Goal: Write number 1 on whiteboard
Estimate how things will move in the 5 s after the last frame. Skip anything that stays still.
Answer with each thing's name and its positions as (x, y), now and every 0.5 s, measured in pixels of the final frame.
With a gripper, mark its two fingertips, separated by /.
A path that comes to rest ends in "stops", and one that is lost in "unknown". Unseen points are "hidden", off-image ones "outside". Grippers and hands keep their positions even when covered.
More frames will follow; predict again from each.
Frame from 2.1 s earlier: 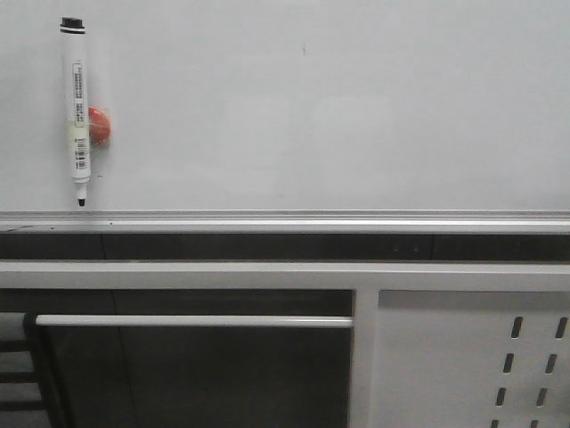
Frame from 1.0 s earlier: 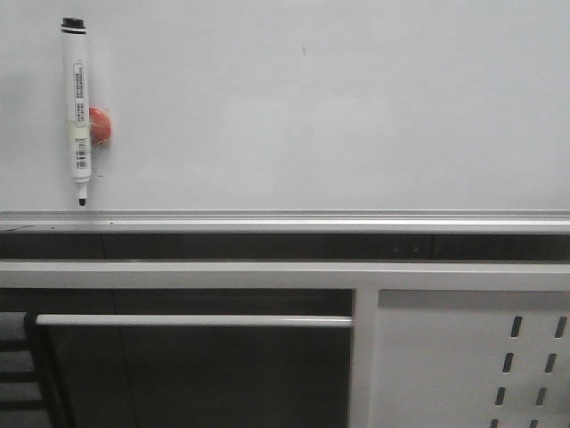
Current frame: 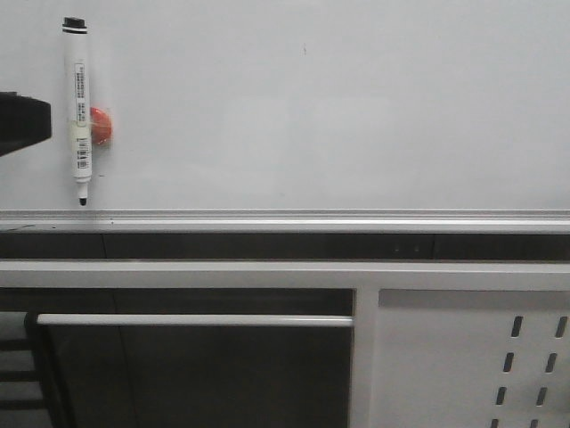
white marker with red magnet: (79, 112) (79, 112) (79, 112) (79, 112) (79, 112) (76, 112) (76, 111) (83, 112) (86, 134) (92, 170) (120, 191)
left gripper: (0, 147)/(50, 120) (39, 194)/(87, 162) (67, 231)/(101, 193) (87, 224)/(111, 187) (103, 206)/(120, 172) (105, 201)/(106, 167) (104, 201)/(102, 167) (107, 206)/(108, 167) (92, 246)/(110, 193) (82, 294)/(111, 234) (122, 299)/(136, 256)

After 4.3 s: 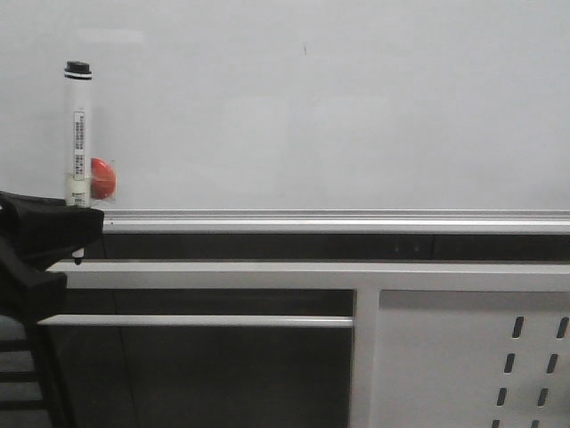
white marker with red magnet: (80, 162) (109, 183) (137, 203) (164, 220) (182, 220) (197, 222) (211, 212) (224, 210) (239, 212) (246, 207) (247, 214)
left gripper: (66, 292)/(102, 225) (106, 297)/(126, 247) (146, 301)/(151, 269) (181, 306)/(174, 288) (198, 314)/(190, 291) (211, 321)/(203, 295) (226, 313)/(217, 288) (239, 314)/(229, 290) (252, 319)/(242, 293) (260, 315)/(250, 288) (264, 320)/(244, 271)
right gripper: outside outside outside (521, 120)/(536, 110) (398, 159)/(412, 147) (280, 185)/(305, 167) (241, 135)/(260, 128) (206, 90)/(224, 94) (205, 80)/(229, 87) (215, 80)/(232, 86) (219, 84)/(232, 88)

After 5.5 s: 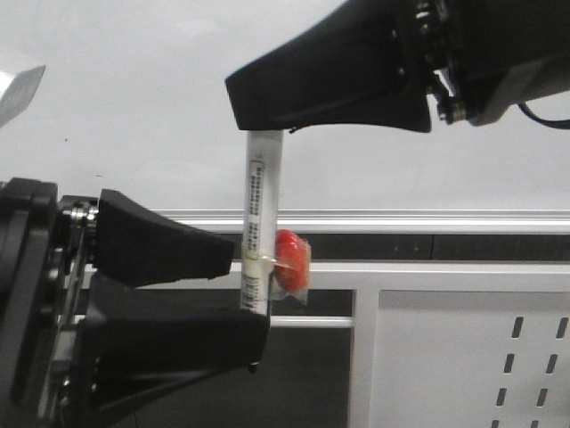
white marker with red magnet: (264, 224) (286, 213) (292, 177) (298, 149) (305, 152) (310, 131) (303, 29) (300, 3) stops
left gripper: (265, 338)/(232, 258) (176, 369)/(150, 281) outside outside outside outside outside outside outside outside outside
right gripper: (233, 104)/(247, 108) (255, 117)/(266, 116) (260, 79)/(273, 75) (265, 51)/(279, 44) (272, 58)/(285, 51) (278, 41)/(290, 37) outside outside outside outside outside

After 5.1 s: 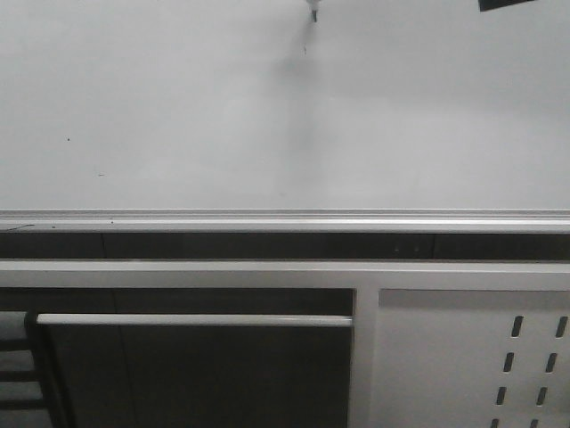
white marker with red magnet: (299, 0) (295, 0) (293, 5) (292, 16) (292, 31) (289, 36) (253, 25) (261, 13) (276, 12) (297, 105) (308, 172)
right gripper: outside outside outside (244, 0)/(257, 0) (247, 0)/(259, 0) (245, 0)/(258, 0) outside outside outside outside (251, 35)/(269, 36)

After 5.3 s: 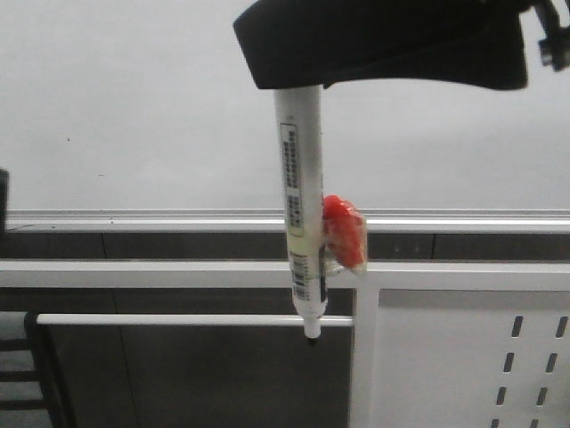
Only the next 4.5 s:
white marker with red magnet: (305, 185) (317, 186) (293, 189) (259, 169) (232, 141) (222, 143) (224, 143) (217, 157) (199, 198) (150, 167)
left gripper: (0, 232)/(7, 201) (146, 275)/(146, 247) (206, 264)/(202, 226) (229, 273)/(221, 233) (249, 280)/(235, 240) (249, 277)/(233, 239) (249, 276)/(237, 246) (241, 288)/(230, 258) (215, 320)/(207, 289) (163, 263)/(155, 243)
right gripper: (247, 56)/(265, 57) (262, 61)/(278, 61) (235, 67)/(252, 66) (196, 41)/(214, 40) (165, 0)/(185, 0) (154, 0)/(175, 0) (156, 0)/(176, 0) (156, 0)/(176, 0) outside outside

